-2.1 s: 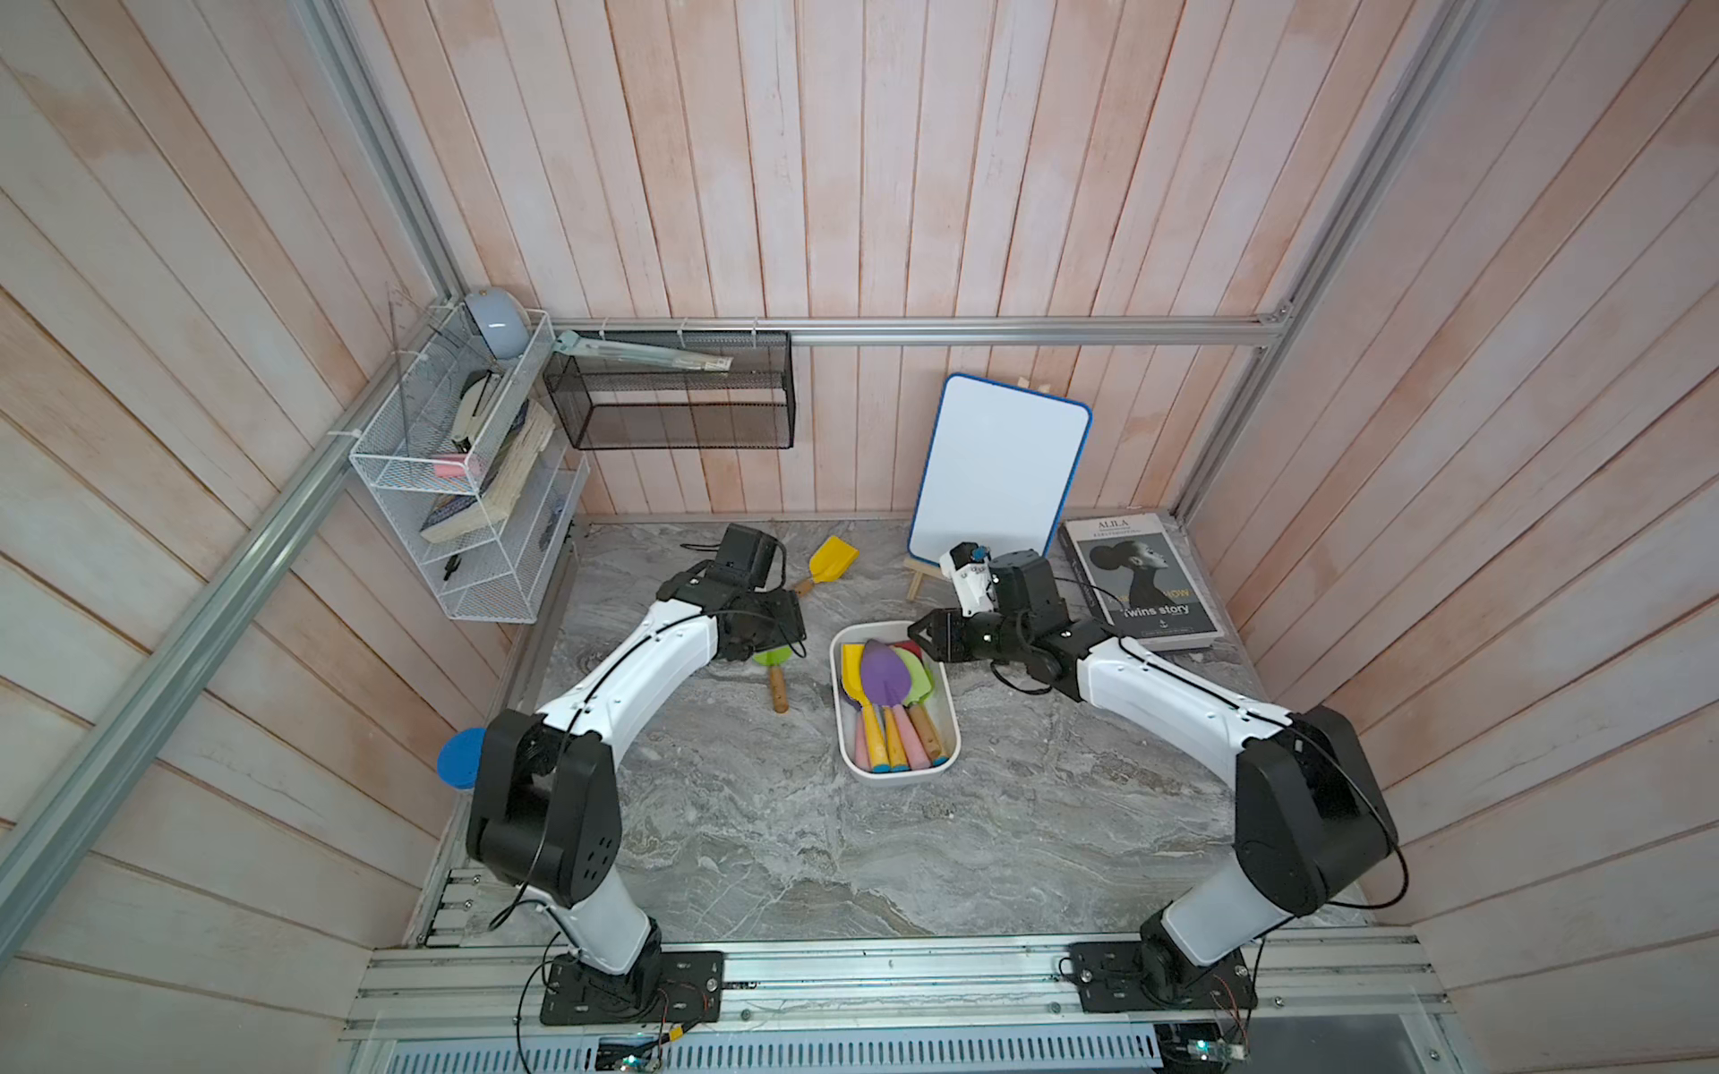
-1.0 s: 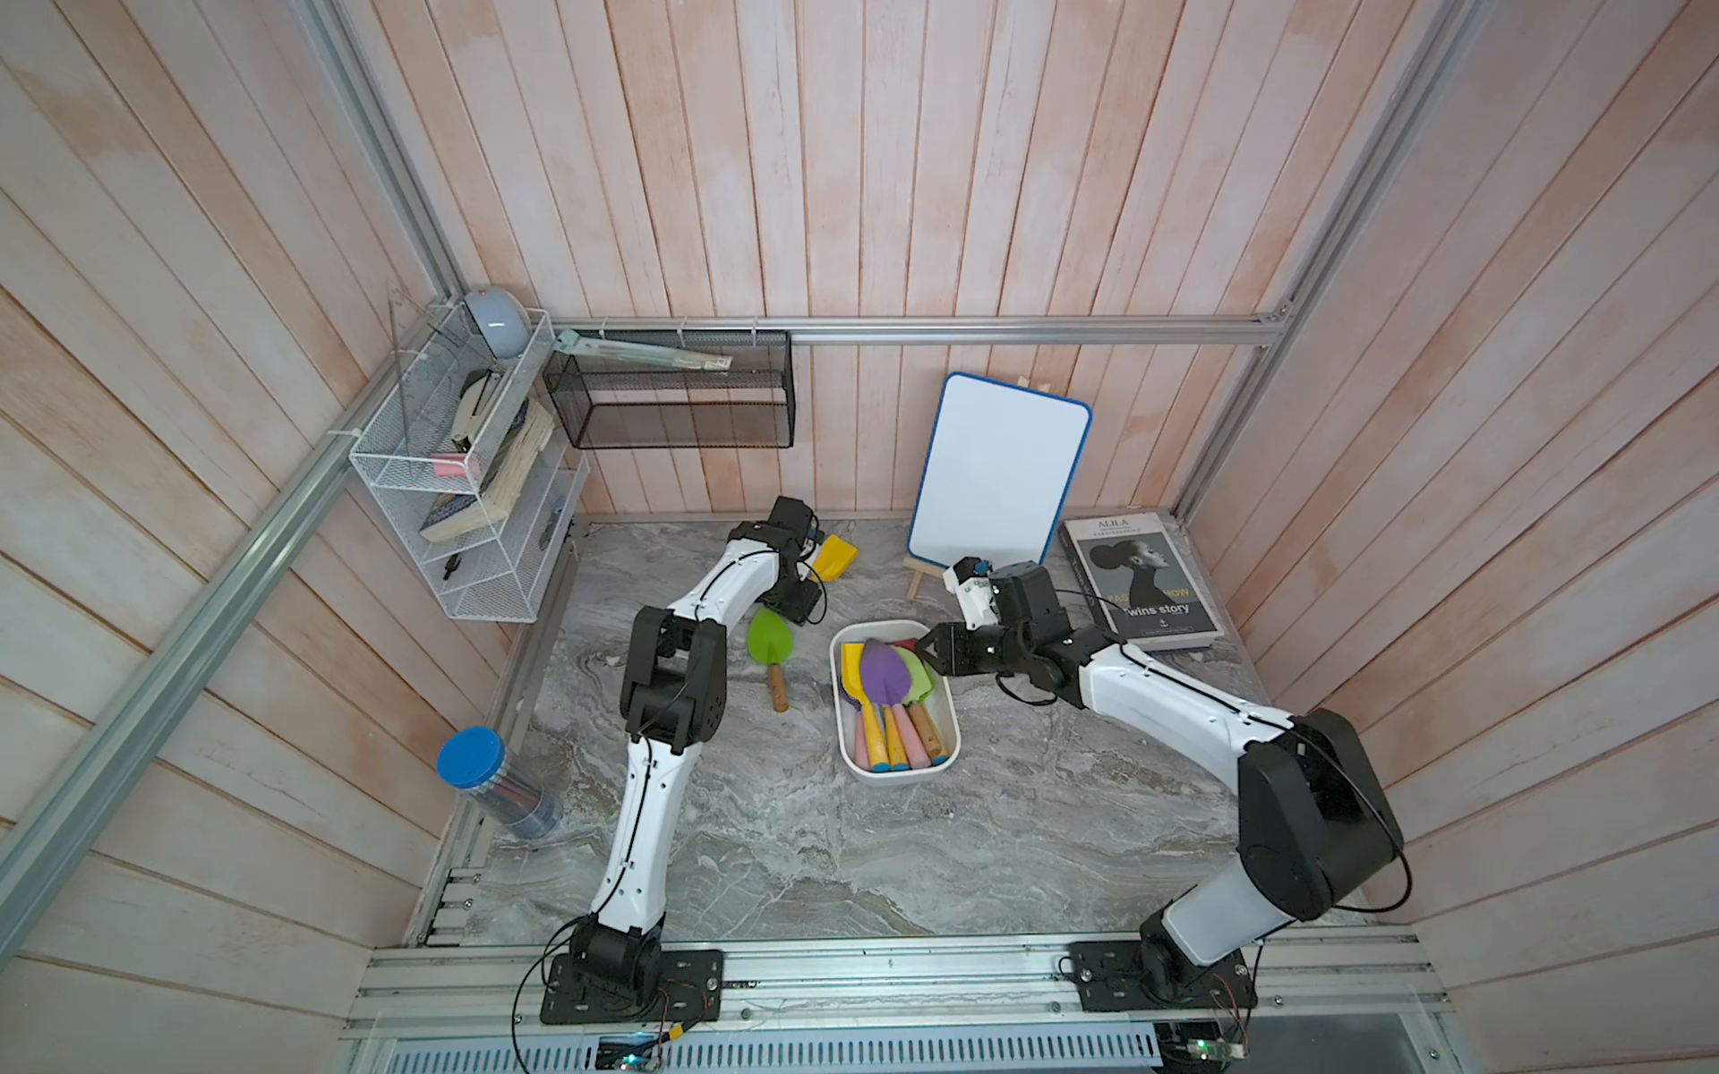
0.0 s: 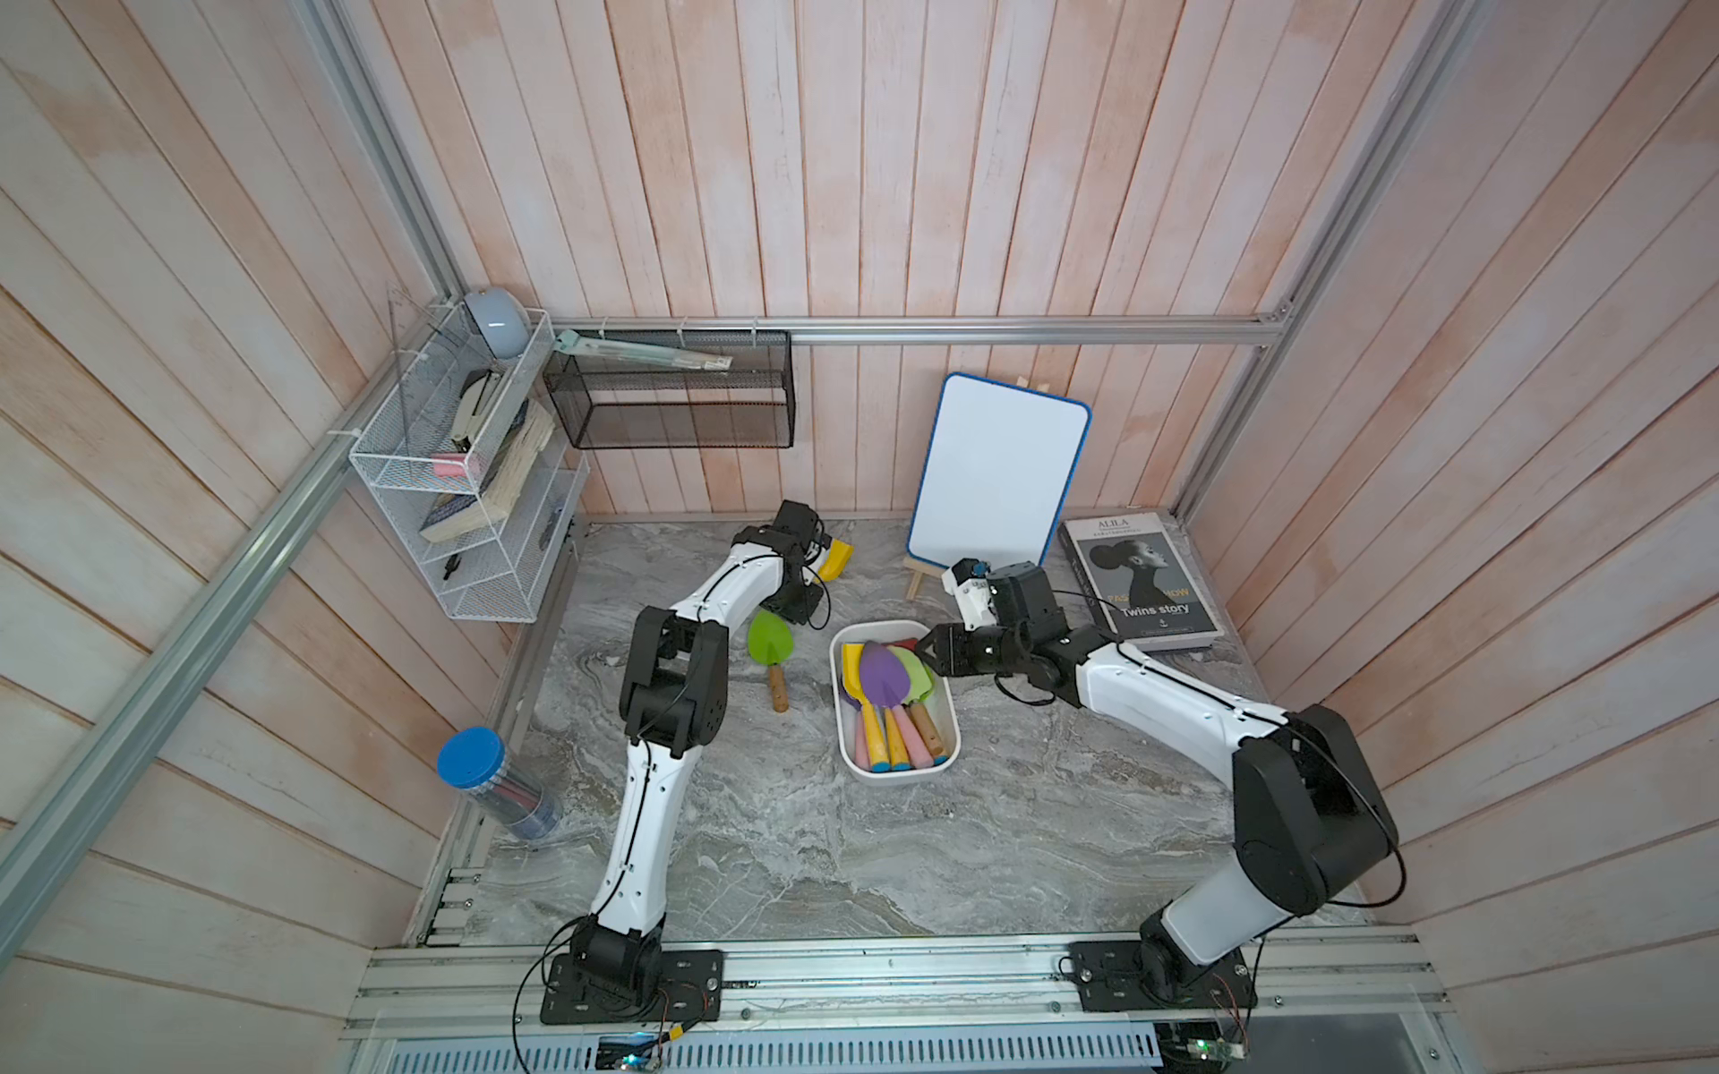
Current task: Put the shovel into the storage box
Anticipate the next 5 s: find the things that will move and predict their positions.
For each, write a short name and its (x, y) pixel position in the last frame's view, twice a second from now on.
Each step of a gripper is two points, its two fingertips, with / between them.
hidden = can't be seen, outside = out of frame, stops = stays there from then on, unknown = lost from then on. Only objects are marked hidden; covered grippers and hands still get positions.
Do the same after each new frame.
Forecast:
yellow shovel with wooden handle: (819, 572) (835, 518) (862, 620) (870, 632) (880, 649) (888, 656) (892, 658) hidden hidden (881, 683) (883, 688)
robot's left gripper: (787, 606)/(799, 612) (798, 569)/(813, 575) (833, 667)/(850, 670) (853, 687)/(870, 688) (858, 696)/(875, 698) (864, 696)/(881, 699) (870, 696)/(894, 700) (892, 702)/(923, 709) (867, 677)/(913, 681) (845, 672)/(889, 671) (842, 672)/(886, 670)
robot's right gripper: (914, 649)/(933, 648) (910, 632)/(929, 632) (898, 619)/(917, 620) (892, 609)/(910, 611) (896, 614)/(914, 618) (898, 624)/(909, 627) (901, 623)/(904, 624) (902, 622)/(904, 623) (891, 646)/(893, 646) (884, 663)/(887, 664) (889, 667)/(891, 667)

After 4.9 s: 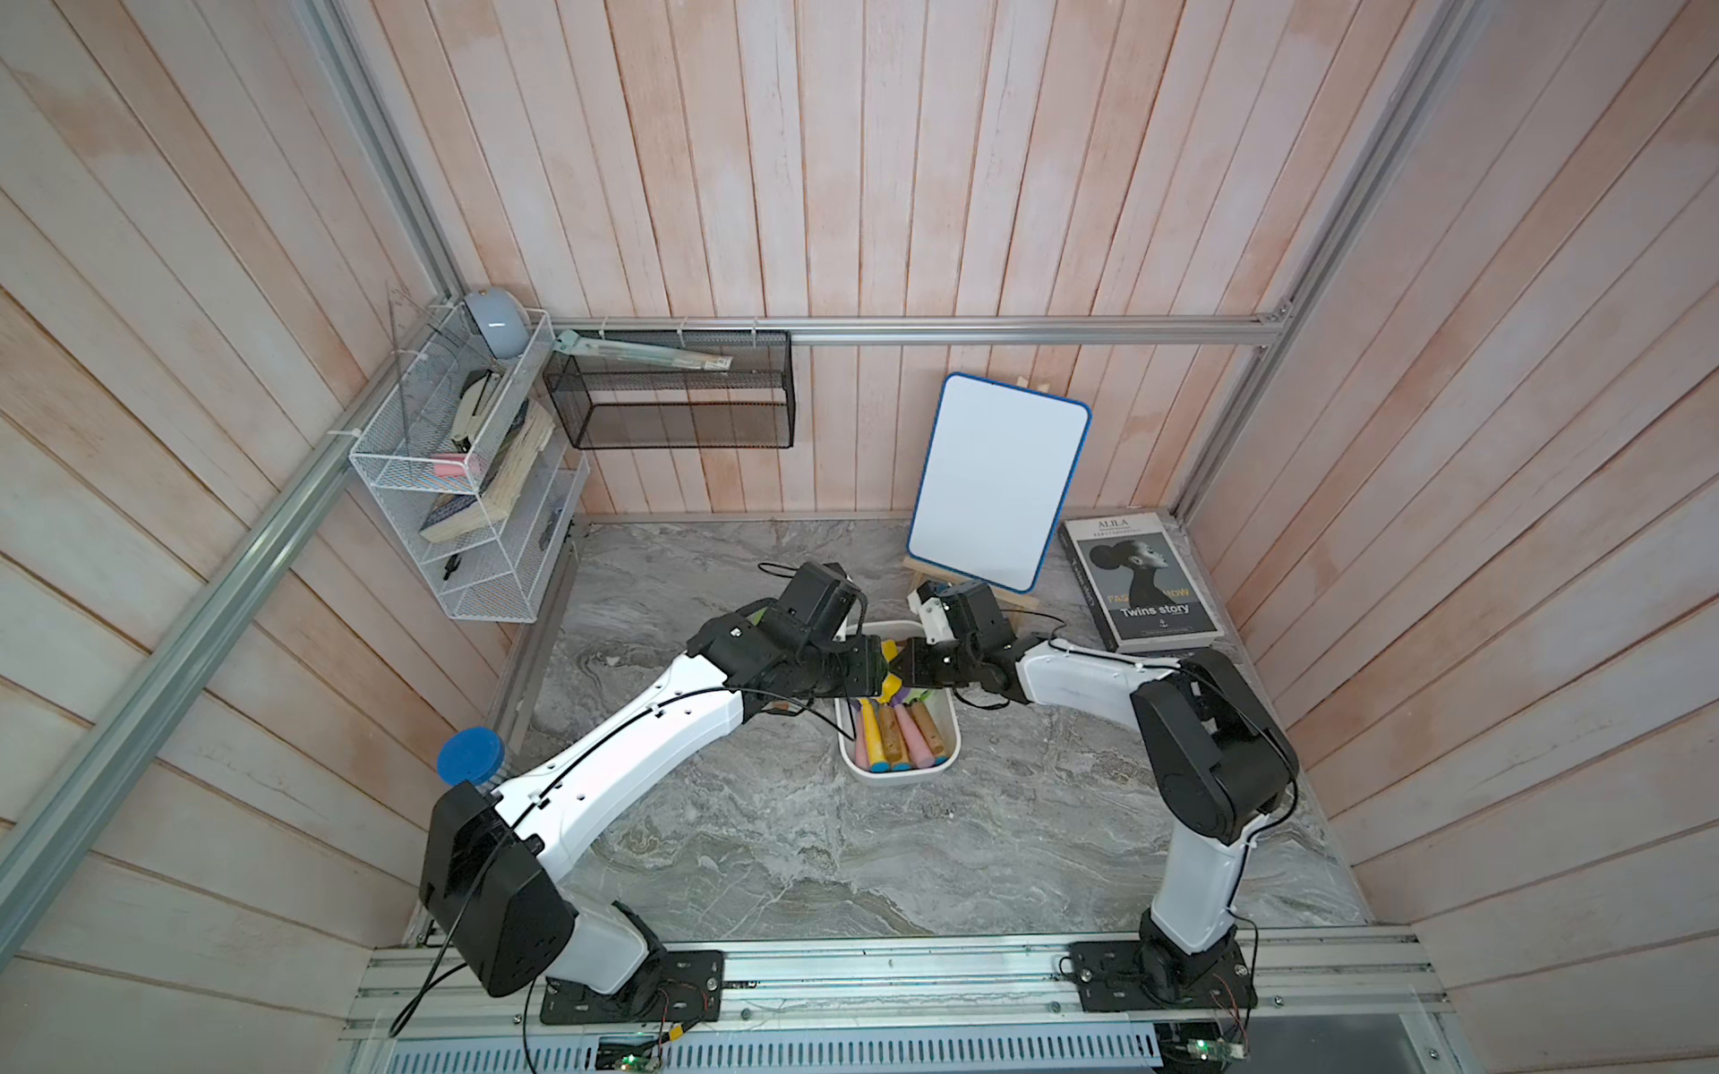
green shovel with wooden handle: (774, 655) (774, 655) hidden (774, 655) (774, 655) (775, 654) (799, 641) (826, 633) (860, 639) (878, 640) (884, 637)
robot's left gripper: (842, 672)/(886, 670) (833, 678)/(877, 676) (794, 686)/(837, 679) (754, 699)/(794, 690) (752, 699)/(790, 691) (767, 695)/(782, 691) (771, 673)/(786, 669) (821, 683)/(837, 681) (854, 692)/(871, 690) (874, 691)/(891, 690) (886, 690)/(903, 687)
robot's right gripper: (888, 667)/(891, 667) (883, 668)/(897, 669) (891, 659)/(907, 659) (899, 649)/(916, 648) (902, 649)/(920, 648) (904, 651)/(922, 651) (903, 649)/(921, 648) (902, 628)/(920, 629) (918, 613)/(938, 616) (904, 619)/(921, 622) (901, 619)/(916, 622)

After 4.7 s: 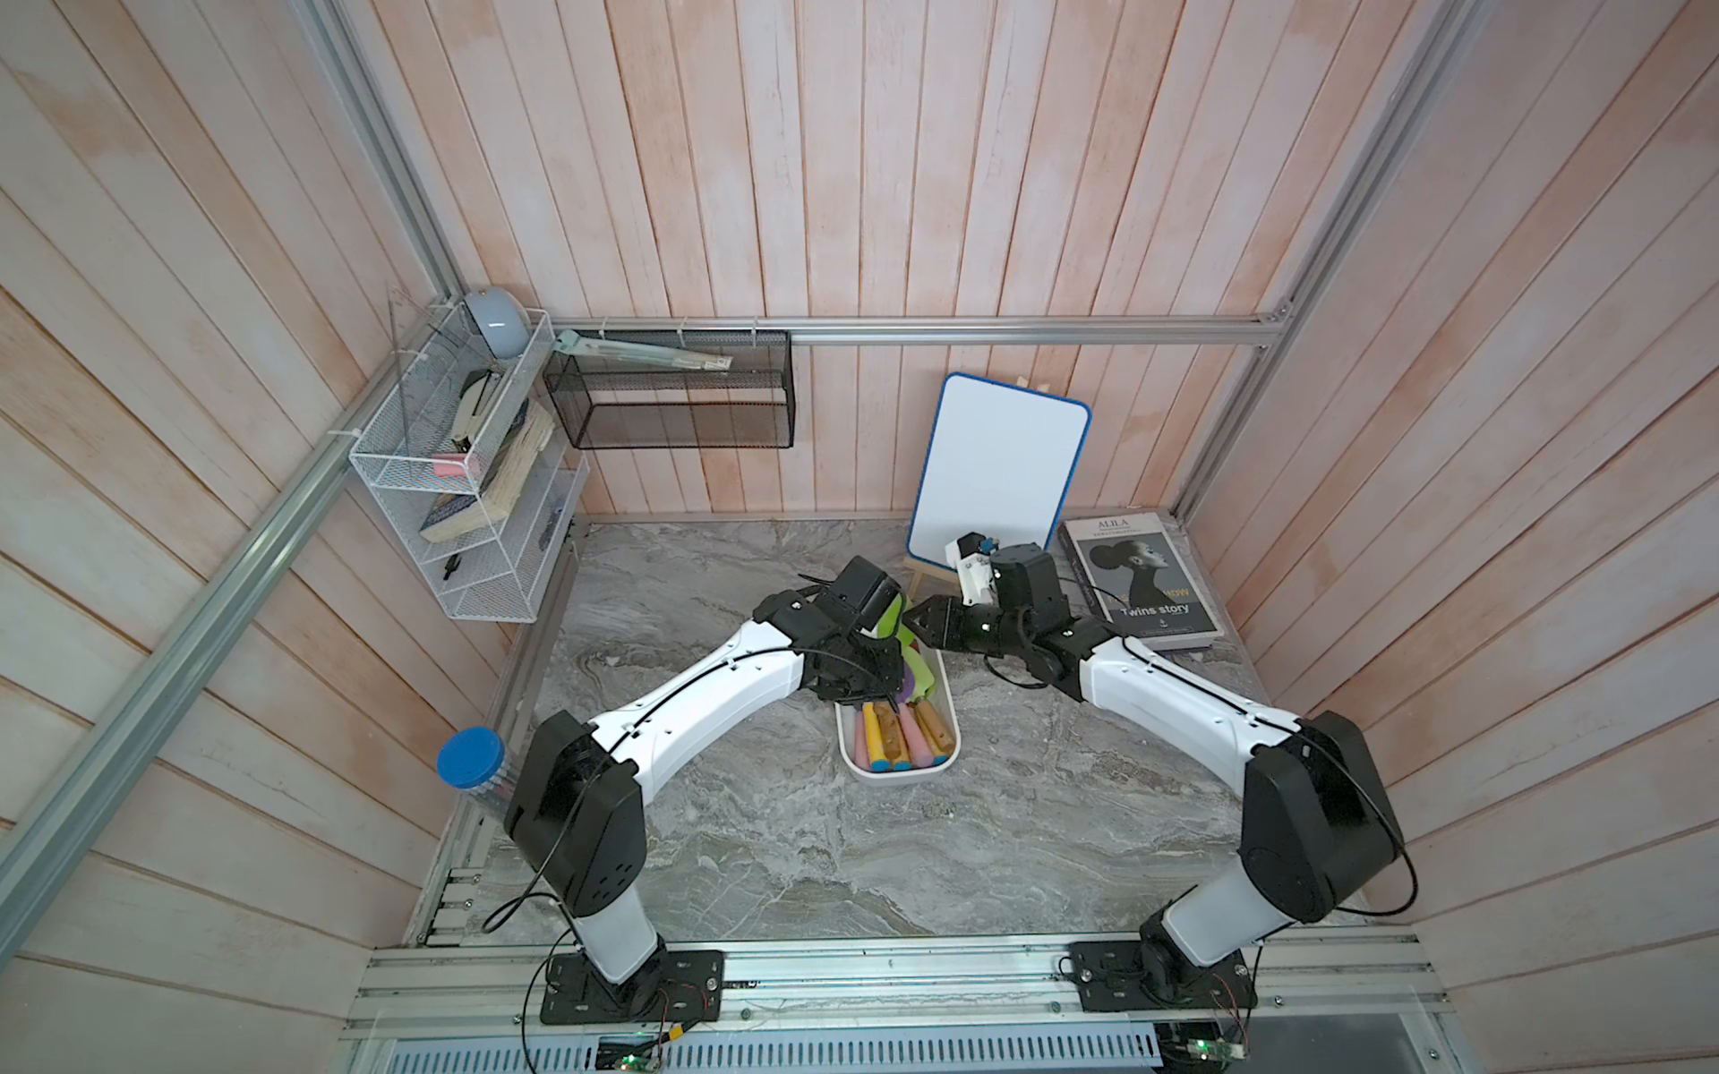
green shovel with wooden handle: (881, 639) (886, 636) (894, 632) (908, 632) (925, 653) (924, 660) (913, 671) (913, 678) (915, 683) stops
robot's right gripper: (902, 618)/(919, 621) (904, 623)/(914, 624) (907, 623)/(909, 623) (918, 623)/(920, 624) (943, 646)/(946, 646) (936, 654)/(939, 654) (928, 665)/(931, 664) (926, 666)/(928, 666) (921, 672)/(923, 672) (917, 680)/(932, 678) (921, 673)/(953, 668)

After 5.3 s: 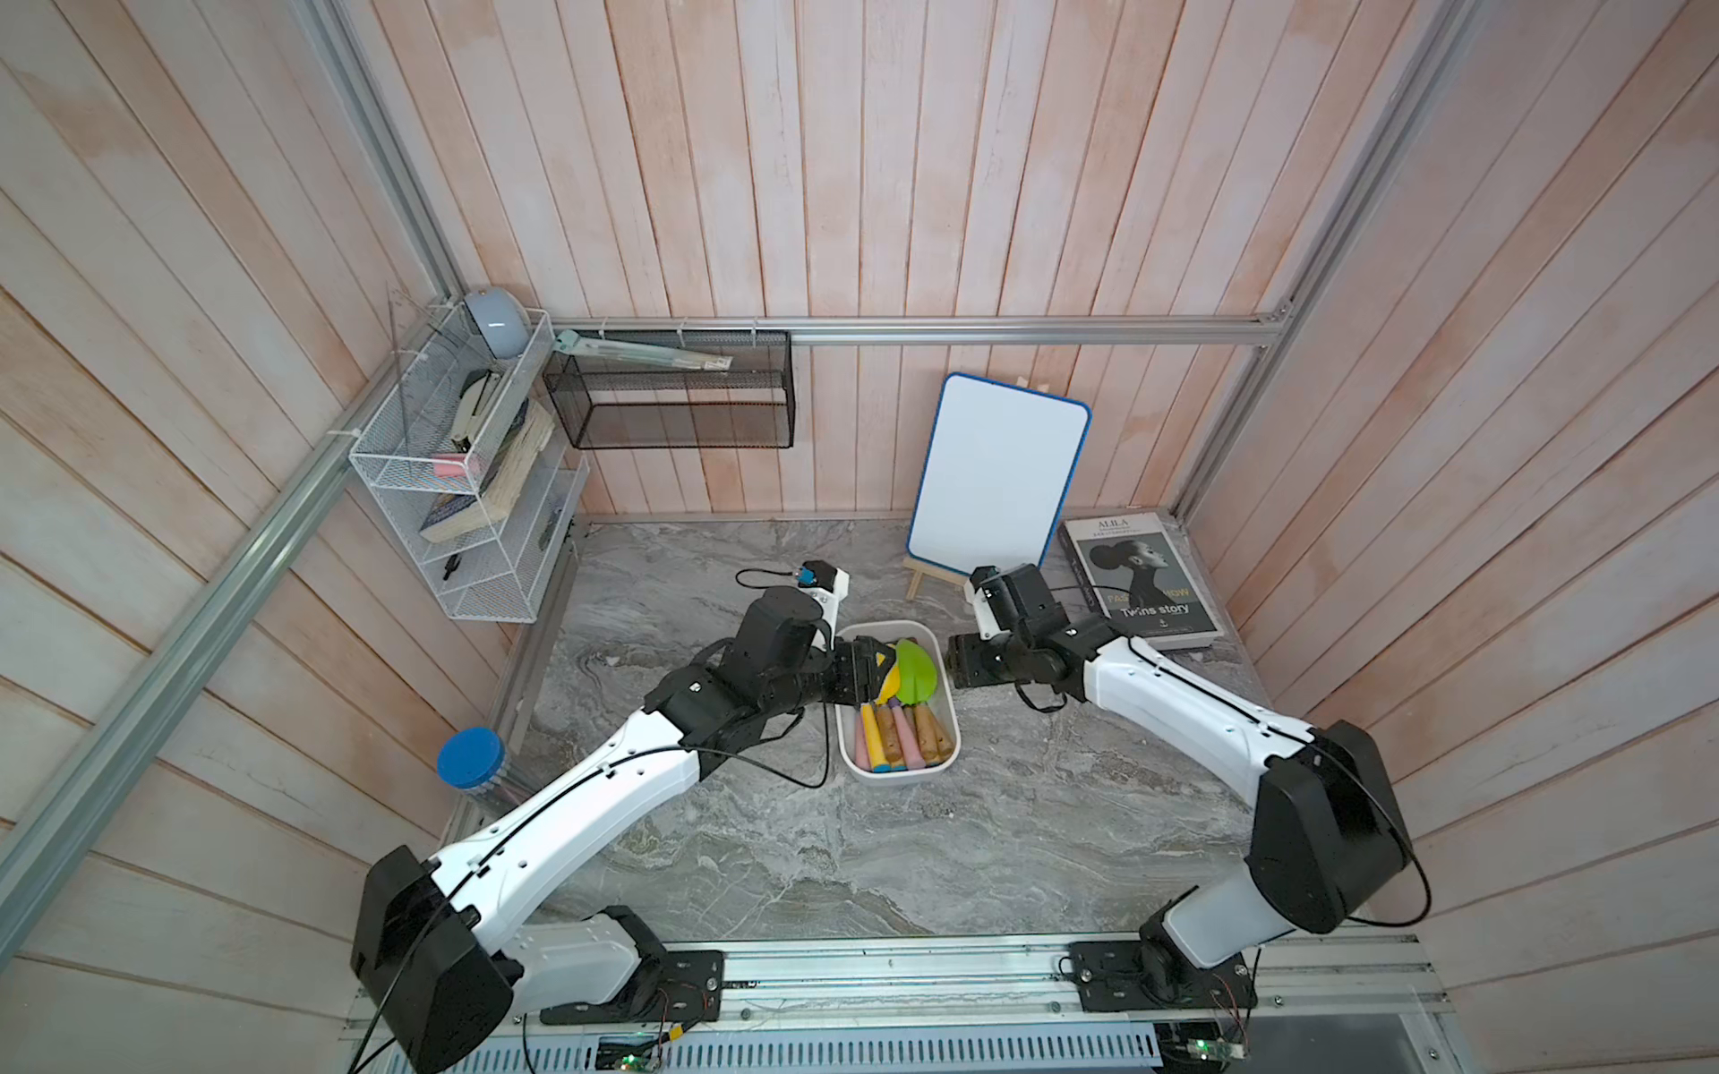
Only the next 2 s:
robot's left gripper: (852, 653)/(892, 655) (704, 614)/(774, 600) (640, 646)/(718, 641) (608, 695)/(676, 682) (626, 642)/(692, 638)
robot's right gripper: (946, 662)/(986, 657) (1076, 669)/(1144, 680) (1133, 669)/(1200, 696) (1122, 684)/(1189, 700) (1115, 679)/(1181, 690)

